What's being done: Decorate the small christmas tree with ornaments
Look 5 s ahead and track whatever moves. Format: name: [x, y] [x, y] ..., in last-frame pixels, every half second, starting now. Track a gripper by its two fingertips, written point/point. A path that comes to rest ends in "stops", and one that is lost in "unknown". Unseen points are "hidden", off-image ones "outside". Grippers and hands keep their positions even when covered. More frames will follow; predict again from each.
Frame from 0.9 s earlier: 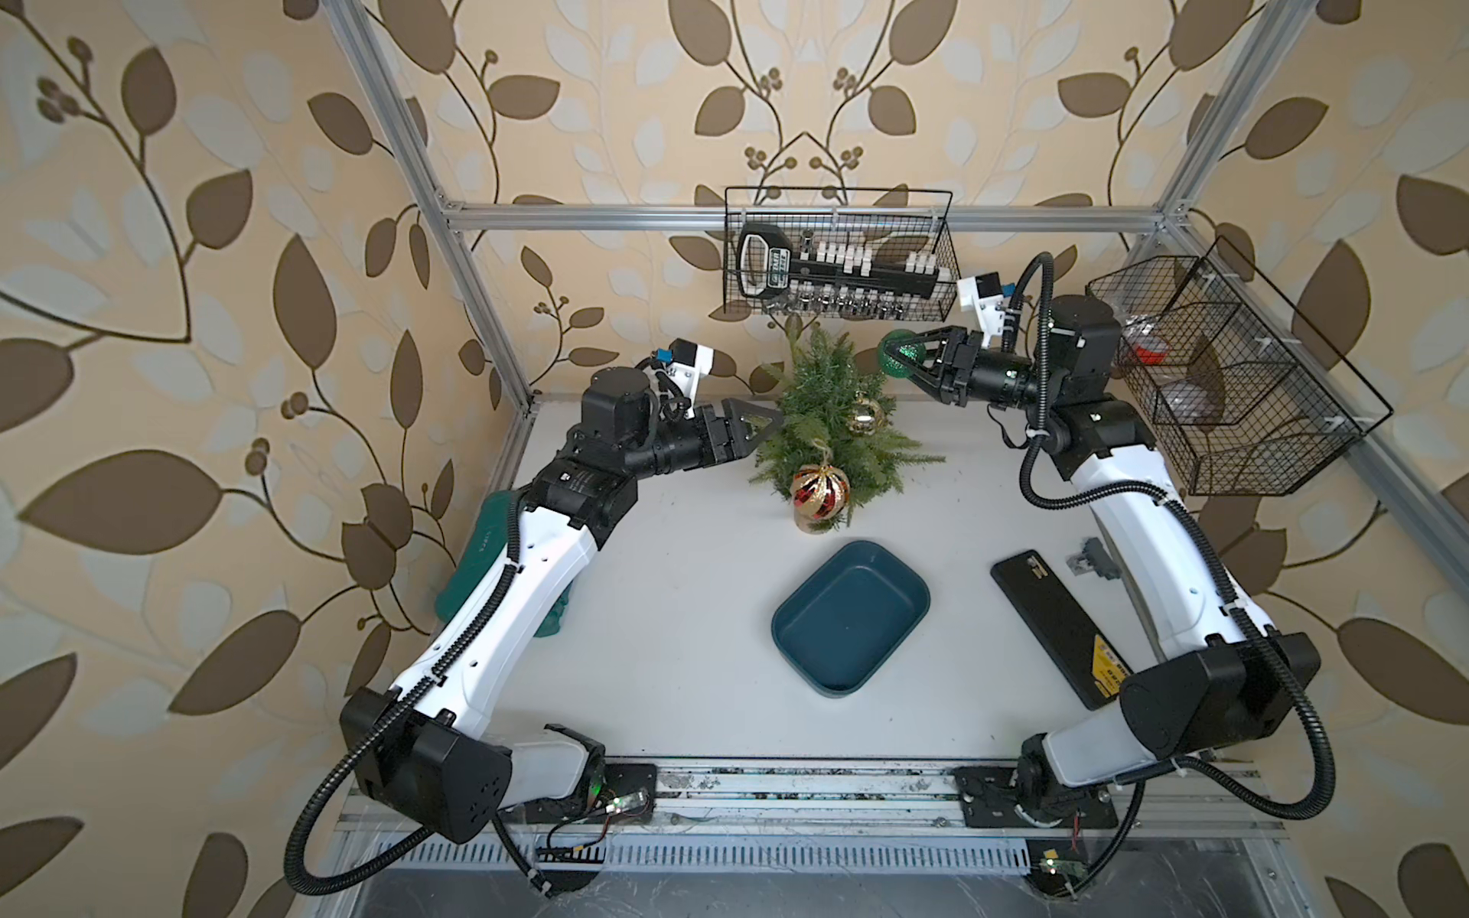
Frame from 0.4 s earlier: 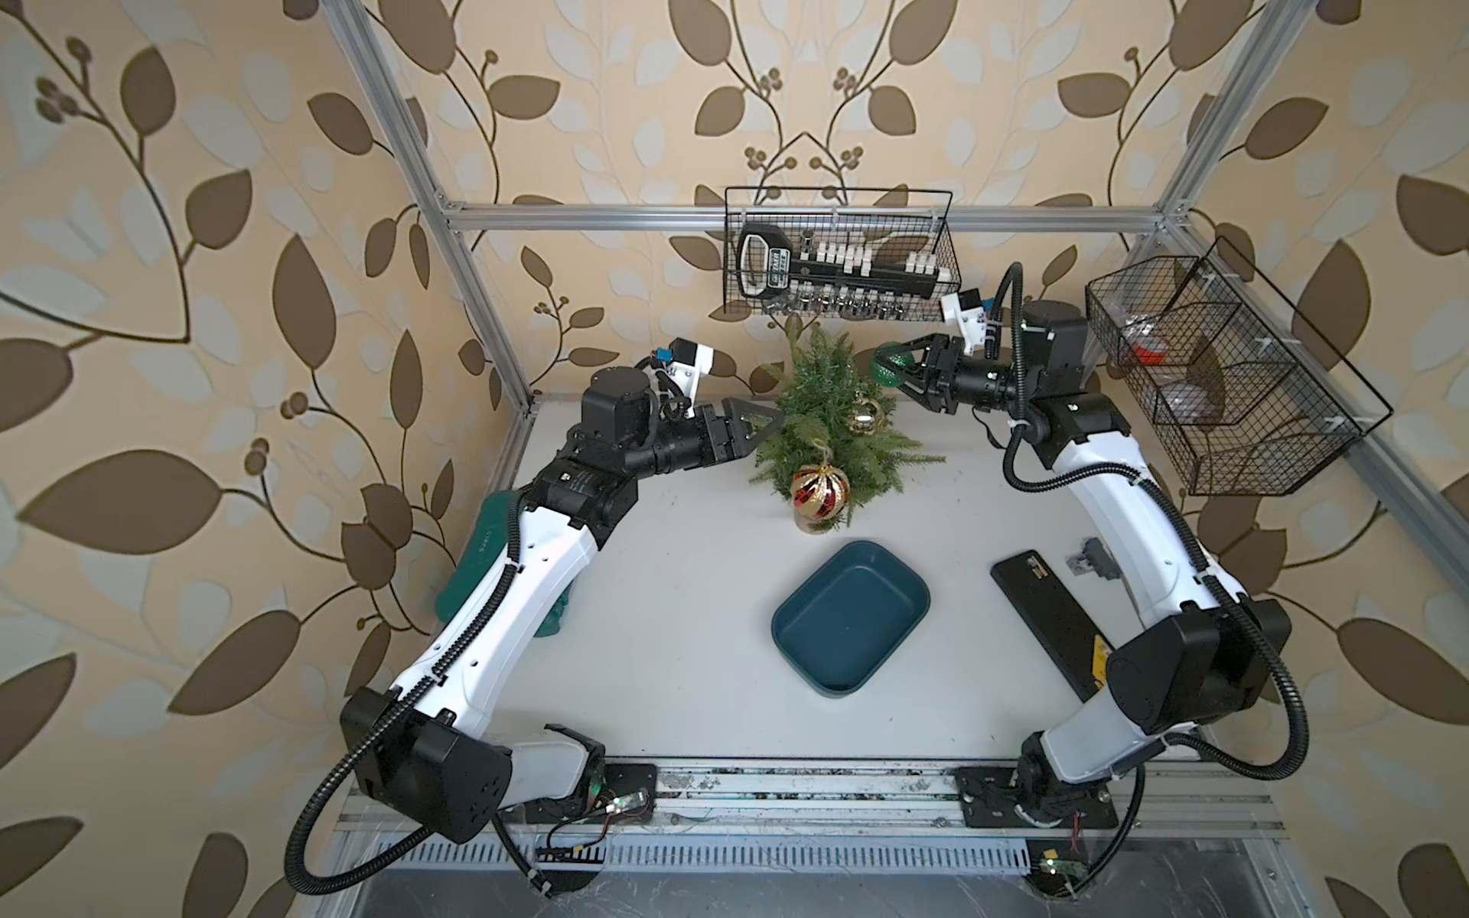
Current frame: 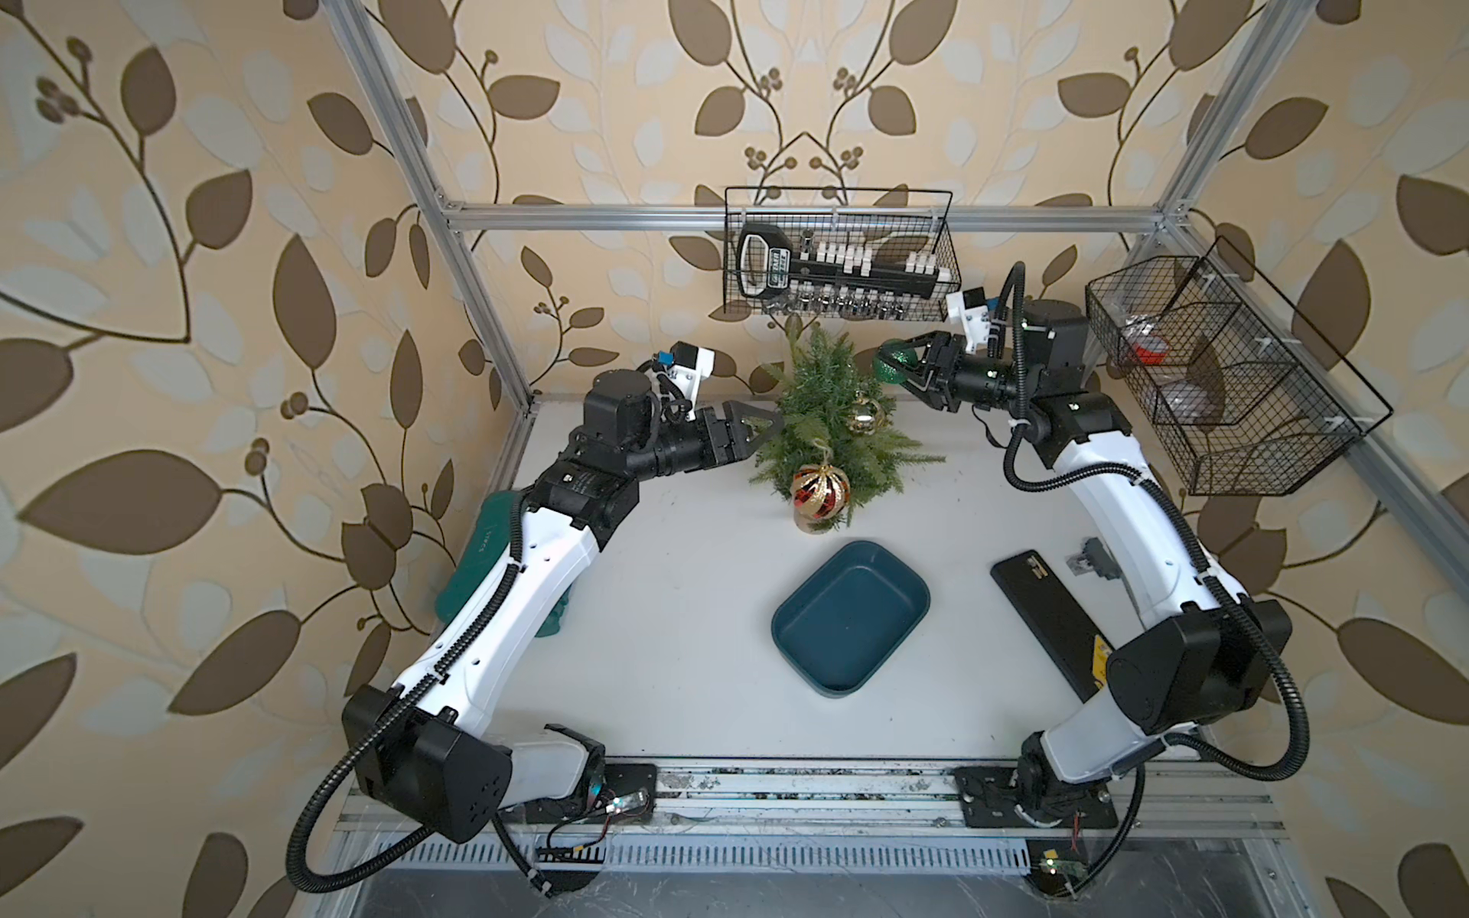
green glitter ball ornament: [897, 365] [907, 353] [907, 362] [907, 368] [907, 372] [908, 383] [909, 397] [904, 419] [910, 420] [896, 411] [891, 405]
robot's left gripper: [752, 430]/[781, 420] [751, 428]/[779, 419] [752, 431]/[779, 422] [752, 431]/[779, 421] [752, 431]/[780, 421] [752, 431]/[780, 421] [752, 432]/[780, 422] [752, 434]/[780, 425] [742, 450]/[774, 440] [713, 532]/[752, 521] [679, 595]/[725, 576]
robot's right gripper: [881, 351]/[889, 369] [893, 343]/[902, 361] [894, 352]/[901, 371] [895, 355]/[900, 374] [897, 357]/[899, 377] [896, 370]/[898, 389] [903, 377]/[906, 400] [912, 380]/[915, 407] [935, 425]/[949, 444] [914, 538]/[940, 544] [918, 582]/[952, 597]

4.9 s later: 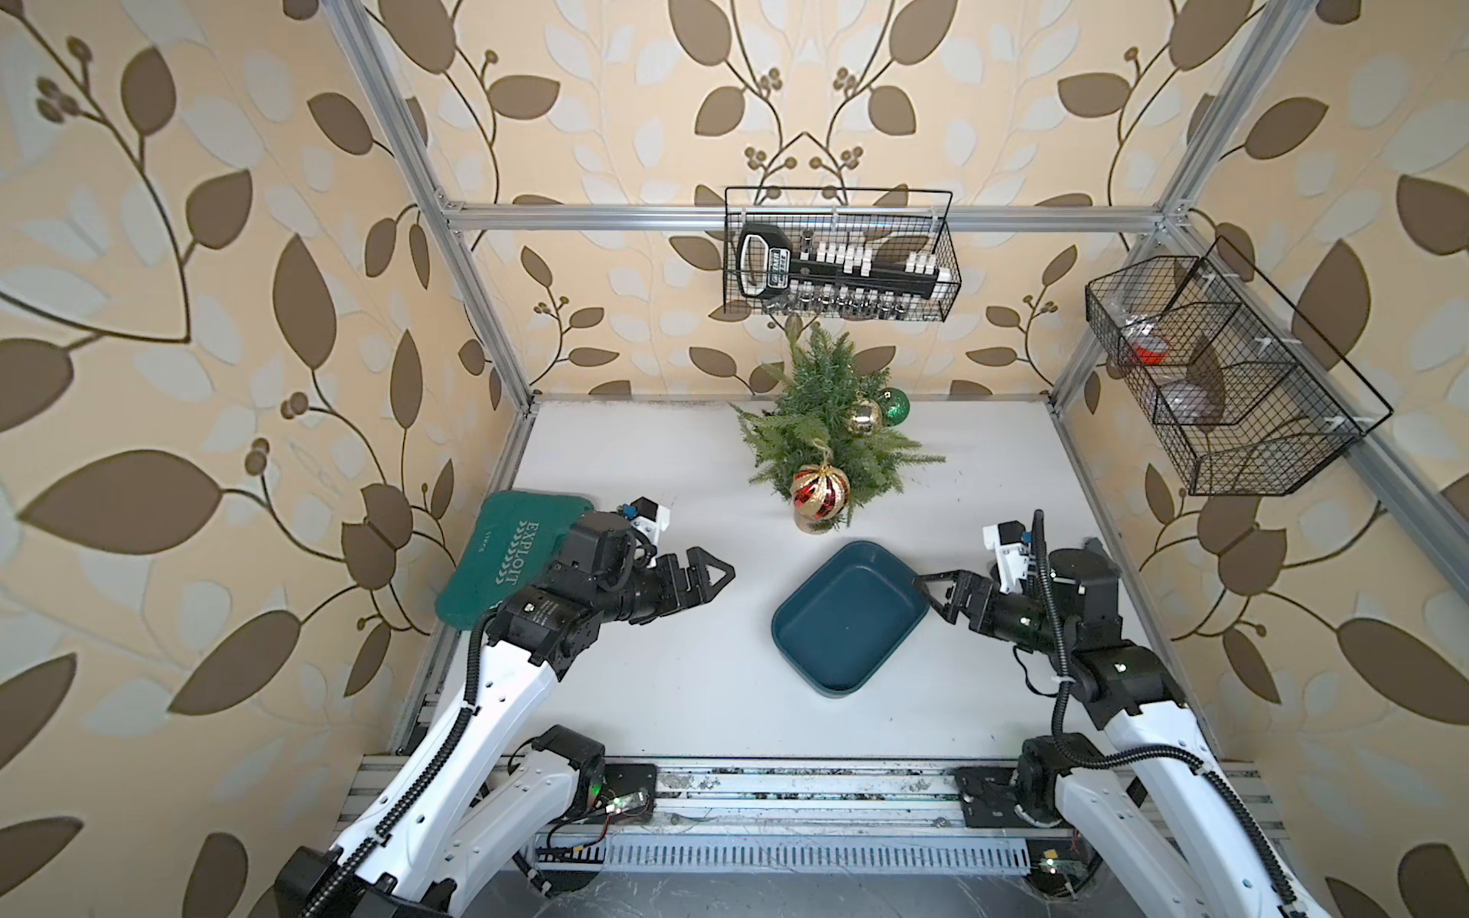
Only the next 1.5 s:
robot's left gripper: [687, 589]/[731, 572] [618, 552]/[676, 533] [567, 558]/[623, 548] [581, 544]/[636, 536]
robot's right gripper: [914, 582]/[946, 594] [964, 543]/[1018, 569] [1001, 539]/[1061, 564] [964, 525]/[1023, 535]

